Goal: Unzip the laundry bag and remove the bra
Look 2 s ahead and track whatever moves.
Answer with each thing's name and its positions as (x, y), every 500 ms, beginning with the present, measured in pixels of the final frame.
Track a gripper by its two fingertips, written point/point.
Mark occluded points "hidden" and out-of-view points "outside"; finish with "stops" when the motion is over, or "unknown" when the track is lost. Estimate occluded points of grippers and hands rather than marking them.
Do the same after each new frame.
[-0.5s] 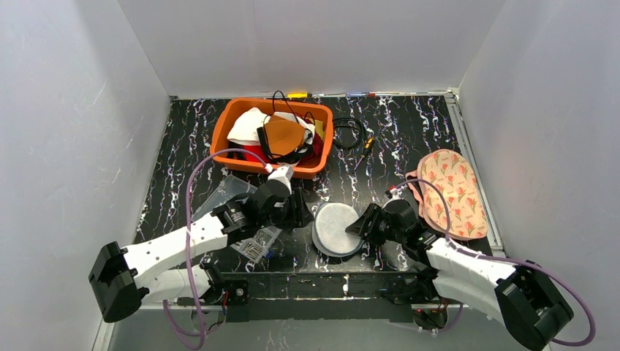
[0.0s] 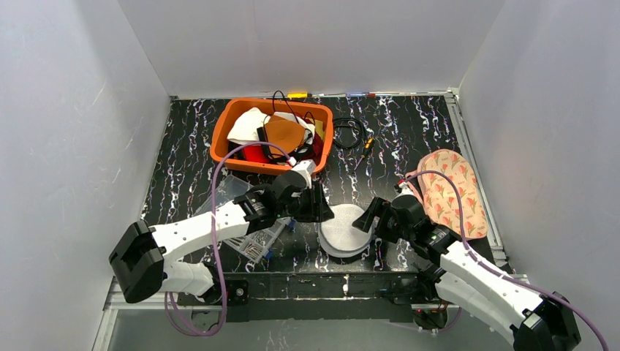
robot's left gripper: (323, 215)/(333, 215) (334, 227)/(341, 227) (333, 228)/(340, 228) (326, 236)/(332, 236) (325, 235)/(333, 235)
robot's right gripper: (354, 223)/(372, 230) (357, 226)/(376, 233) (347, 214)/(355, 215) (352, 237)/(359, 240) (350, 229)/(363, 233)

